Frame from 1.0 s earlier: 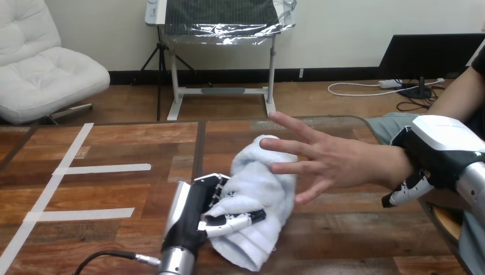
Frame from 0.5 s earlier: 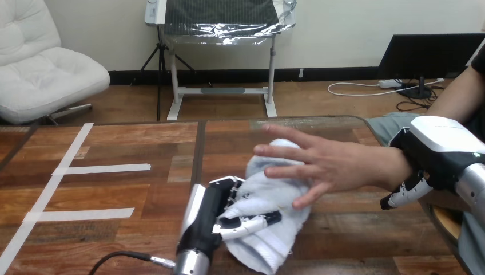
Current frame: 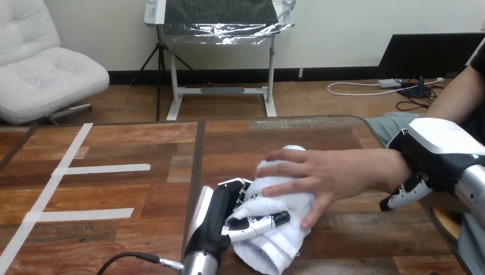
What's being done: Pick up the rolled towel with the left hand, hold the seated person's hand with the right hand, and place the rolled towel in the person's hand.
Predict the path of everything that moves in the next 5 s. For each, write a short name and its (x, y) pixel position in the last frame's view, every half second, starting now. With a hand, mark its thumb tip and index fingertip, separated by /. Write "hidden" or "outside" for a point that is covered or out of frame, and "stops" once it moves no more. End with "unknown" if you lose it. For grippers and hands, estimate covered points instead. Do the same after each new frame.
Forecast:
white rolled towel: (274, 210) (277, 211) (279, 211) (281, 209) (282, 205) (284, 200) (287, 194) (288, 190) stops
left robot hand: (289, 217)/(273, 191) (290, 216)/(275, 191) (292, 214)/(276, 190) (294, 211)/(277, 188) (294, 209)/(277, 185) (295, 208)/(275, 179) (296, 208)/(272, 172) (294, 201)/(264, 157) (293, 195)/(258, 147) (292, 193)/(257, 143) (279, 187)/(244, 139)
right robot hand: (380, 207)/(388, 157) (381, 205)/(389, 156) (382, 203)/(390, 154) (384, 201)/(391, 150) (387, 199)/(392, 145) (381, 197)/(379, 136) (373, 195)/(362, 124) (368, 194)/(354, 120) (364, 194)/(352, 120) (352, 192)/(341, 117) (334, 186)/(328, 112)
person's hand: (302, 226)/(262, 191) (303, 223)/(268, 190) (304, 220)/(273, 189) (306, 217)/(277, 185) (306, 213)/(277, 182) (308, 208)/(281, 177) (310, 202)/(287, 172) (311, 195)/(289, 164) (311, 191)/(289, 160) stops

